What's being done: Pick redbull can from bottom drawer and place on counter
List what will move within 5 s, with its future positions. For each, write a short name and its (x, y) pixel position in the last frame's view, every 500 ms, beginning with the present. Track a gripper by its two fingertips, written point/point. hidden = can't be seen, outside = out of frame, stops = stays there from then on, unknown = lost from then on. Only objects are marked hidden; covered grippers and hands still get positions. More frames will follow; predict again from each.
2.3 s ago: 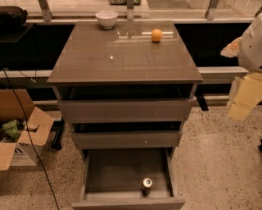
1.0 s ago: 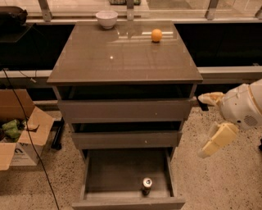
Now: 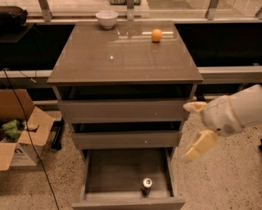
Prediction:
robot gripper: (184, 107)/(183, 160) (178, 124)/(176, 172) (172, 142)/(170, 185) (167, 156)/(164, 196) (162, 160)/(159, 197) (155, 164)/(147, 199) (153, 167)/(142, 199) (154, 170)/(142, 199) (157, 171)/(143, 197) (155, 174)/(142, 194) (147, 179)/(140, 189)

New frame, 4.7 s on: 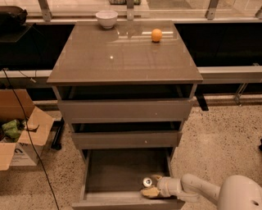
Red Bull can: (147, 186) (144, 184) (142, 182) (142, 171) (136, 159) (127, 131) (123, 94) (126, 89) (133, 72) (139, 58) (138, 49)
robot gripper: (151, 176)/(141, 192) (146, 179)/(140, 188) (144, 177)/(138, 184) (144, 165)/(138, 173) (138, 153)/(132, 162) (130, 124)/(121, 134) (126, 85)/(115, 98) (130, 80)/(119, 93) (136, 63)/(127, 77) (142, 47)/(134, 63) (141, 37)/(134, 54)

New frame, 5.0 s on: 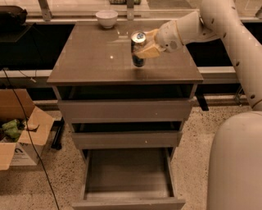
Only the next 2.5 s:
Red Bull can: (138, 49) (144, 29) (149, 16) (152, 26) (150, 42) (146, 53)
robot gripper: (141, 37)/(134, 54) (147, 18)/(141, 35) (151, 6)/(145, 23) (154, 16)/(148, 33) (154, 28)/(149, 51) (153, 35)/(148, 64)

